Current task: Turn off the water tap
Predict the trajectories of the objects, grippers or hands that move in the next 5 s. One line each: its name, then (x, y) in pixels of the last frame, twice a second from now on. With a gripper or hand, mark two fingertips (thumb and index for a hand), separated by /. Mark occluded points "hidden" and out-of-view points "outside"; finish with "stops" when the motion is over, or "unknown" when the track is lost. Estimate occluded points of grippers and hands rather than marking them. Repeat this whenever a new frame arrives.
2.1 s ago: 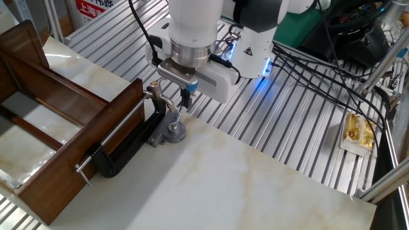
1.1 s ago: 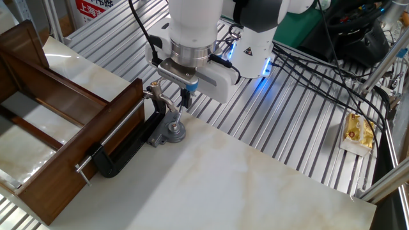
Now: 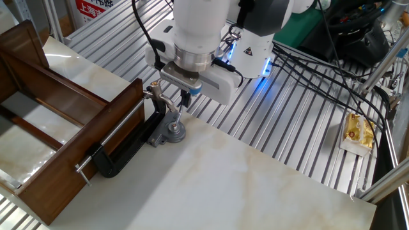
gripper: (186, 104)/(186, 104) (187, 105)/(187, 105) (187, 105)/(187, 105) (187, 105)/(187, 105) (187, 105)/(187, 105) (187, 105)/(187, 105) (187, 106)/(187, 106) (188, 105)/(188, 105) (189, 100)/(189, 100) (188, 93)/(188, 93) (185, 78)/(185, 78)

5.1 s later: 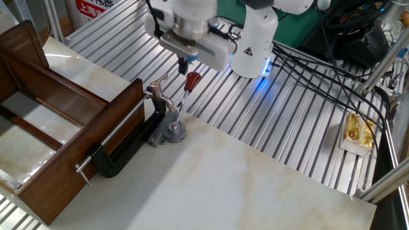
gripper: (184, 74)/(184, 74) (176, 65)/(176, 65) (168, 61)/(168, 61) (168, 61)/(168, 61) (168, 61)/(168, 61) (165, 60)/(165, 60) (158, 62)/(158, 62) (156, 69)/(156, 69) (154, 74)/(154, 74) (157, 77)/(157, 77) (162, 77)/(162, 77)

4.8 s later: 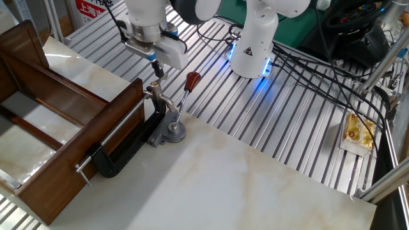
human hand: outside outside outside outside (59, 229)/(70, 221) (43, 210)/(77, 169) (39, 208)/(71, 171) (49, 199)/(81, 165) (63, 188)/(95, 157) (65, 188)/(97, 153) (67, 188)/(99, 149)
gripper: (160, 76)/(160, 76) (163, 76)/(163, 76) (167, 76)/(167, 76) (168, 76)/(168, 76) (167, 76)/(167, 76) (164, 77)/(164, 77) (165, 82)/(165, 82) (170, 84)/(170, 84) stops

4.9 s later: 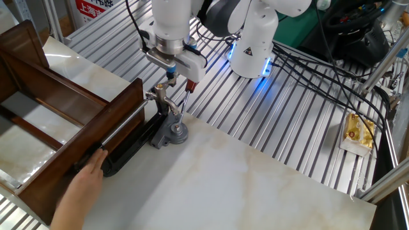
gripper: (173, 85)/(173, 85) (177, 85)/(177, 85) (179, 84)/(179, 84) (178, 75)/(178, 75) (168, 70)/(168, 70) (164, 73)/(164, 73) (169, 77)/(169, 77) (169, 79)/(169, 79) (168, 81)/(168, 81) (168, 83)/(168, 83) (168, 85)/(168, 85)

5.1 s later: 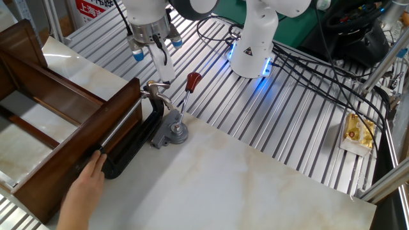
human hand: (70, 187)/(98, 151) (64, 190)/(92, 152) (63, 193)/(91, 154) (65, 193)/(92, 155) (68, 194)/(93, 157) (69, 194)/(95, 157) (66, 194)/(89, 156) (64, 193)/(84, 154) (62, 193)/(81, 154) (65, 190)/(81, 160) (70, 183)/(79, 165)
gripper: (168, 85)/(168, 85) (167, 86)/(167, 86) (164, 89)/(164, 89) (165, 89)/(165, 89) (165, 87)/(165, 87) (167, 83)/(167, 83) (169, 80)/(169, 80) (174, 78)/(174, 78) (174, 81)/(174, 81) (172, 87)/(172, 87) (172, 88)/(172, 88)

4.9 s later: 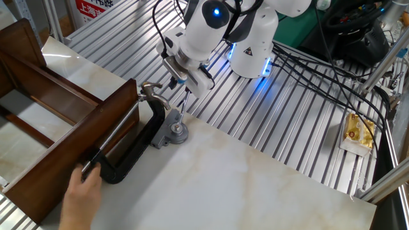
black C-clamp: (121, 141) (121, 139) (119, 139) (120, 142) (121, 143) (120, 142) (119, 140) (116, 137) (114, 136) stops
human hand: (71, 183)/(79, 165) (70, 181)/(78, 163) (72, 178)/(79, 163) (80, 170)/(98, 161) (82, 166)/(101, 164) (80, 169)/(100, 163) (78, 166)/(99, 160) (74, 167)/(95, 160) (71, 171)/(87, 160) (68, 175)/(80, 160) (66, 176)/(77, 160)
gripper: (172, 87)/(172, 87) (172, 88)/(172, 88) (171, 91)/(171, 91) (173, 90)/(173, 90) (176, 90)/(176, 90) (191, 89)/(191, 89) (190, 91)/(190, 91) stops

